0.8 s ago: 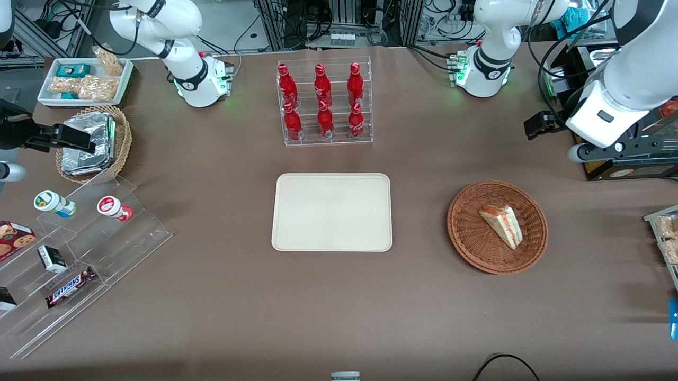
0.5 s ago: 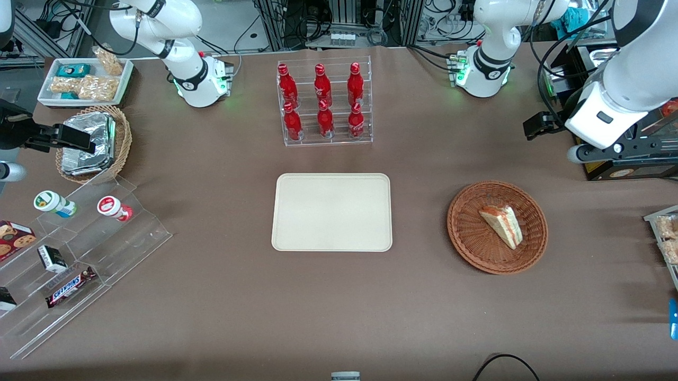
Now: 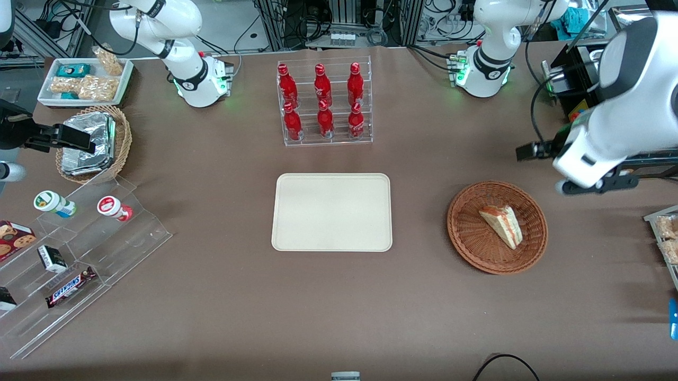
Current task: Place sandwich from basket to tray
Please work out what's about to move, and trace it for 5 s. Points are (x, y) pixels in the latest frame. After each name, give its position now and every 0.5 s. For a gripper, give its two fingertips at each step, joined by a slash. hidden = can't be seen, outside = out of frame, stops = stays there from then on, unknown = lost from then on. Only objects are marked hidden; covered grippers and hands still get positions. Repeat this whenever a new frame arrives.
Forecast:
triangular sandwich: (503, 225) (503, 225) (503, 225) (503, 225) (503, 225) (500, 225) (476, 218) (446, 212) (401, 207) (357, 201) (332, 198)
gripper: (522, 157)/(562, 152) (494, 196)/(527, 190) (481, 216)/(504, 200) (490, 217)/(511, 199) (488, 222)/(508, 204) (493, 226)/(507, 212) (496, 216)/(501, 213) (430, 198)/(435, 196) (356, 185)/(362, 184) (326, 186)/(334, 186) (321, 192)/(345, 190)

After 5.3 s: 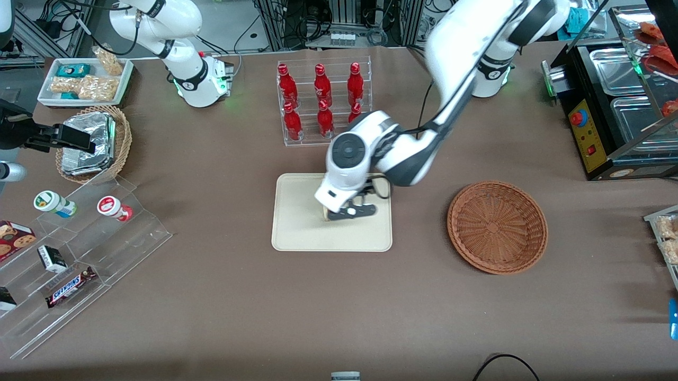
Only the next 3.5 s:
gripper: (333, 200)/(362, 196) (408, 198)/(443, 191) (489, 170)/(528, 164) (514, 126)/(558, 119) (522, 127)/(567, 119) (526, 119)/(571, 110) (532, 122)/(577, 114) (530, 126)/(575, 118)

